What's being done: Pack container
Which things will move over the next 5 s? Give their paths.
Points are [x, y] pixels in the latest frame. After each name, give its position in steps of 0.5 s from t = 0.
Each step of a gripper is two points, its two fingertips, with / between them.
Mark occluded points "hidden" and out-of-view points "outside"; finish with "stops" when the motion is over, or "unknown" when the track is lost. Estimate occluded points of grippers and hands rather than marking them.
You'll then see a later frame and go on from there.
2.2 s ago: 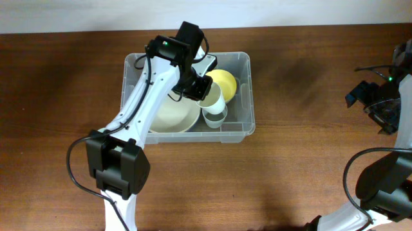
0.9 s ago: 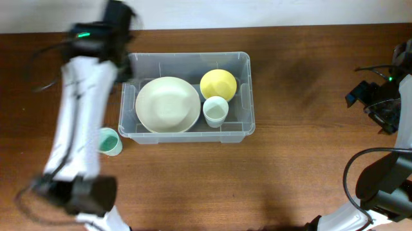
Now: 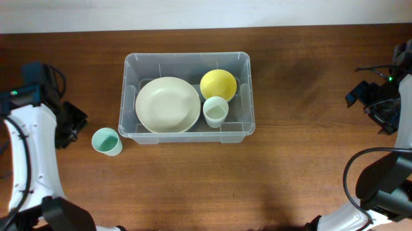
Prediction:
mint green cup: [107, 142] [107, 142] [107, 142] [106, 142] [106, 143] [83, 110] [130, 58] [211, 82] [214, 92] [216, 102] [217, 108]
robot's left gripper: [70, 142]/[80, 131] [83, 152]/[94, 140] [86, 151]/[96, 139] [87, 152]/[98, 141] [97, 151]/[97, 151] [51, 116]/[51, 116] [140, 60]/[140, 60] [201, 83]/[201, 83] [198, 94]/[198, 94] [196, 100]/[197, 100] [182, 89]/[211, 98]

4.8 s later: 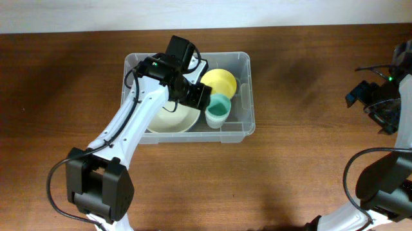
robot's left gripper: [185, 95]/[209, 102] [157, 83]/[188, 87] [97, 93]/[135, 89] [109, 118]/[145, 114] [134, 98]/[167, 110] [141, 102]/[171, 122] [132, 130]/[166, 146] [121, 138]/[156, 151] [120, 142]/[154, 154] [111, 142]/[146, 149] [104, 146]/[140, 147]

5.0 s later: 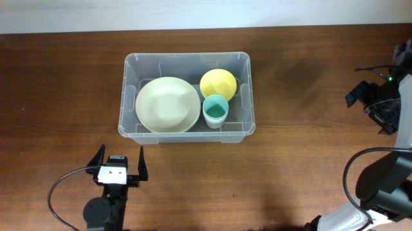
robot's right gripper: [350, 108]/[378, 131] [350, 108]/[378, 131] [350, 108]/[378, 131] [350, 108]/[378, 131] [345, 80]/[373, 102] [315, 96]/[347, 112] [315, 127]/[345, 137] [305, 130]/[338, 133] [302, 132]/[335, 133] [291, 136]/[324, 135] [283, 142]/[316, 139]

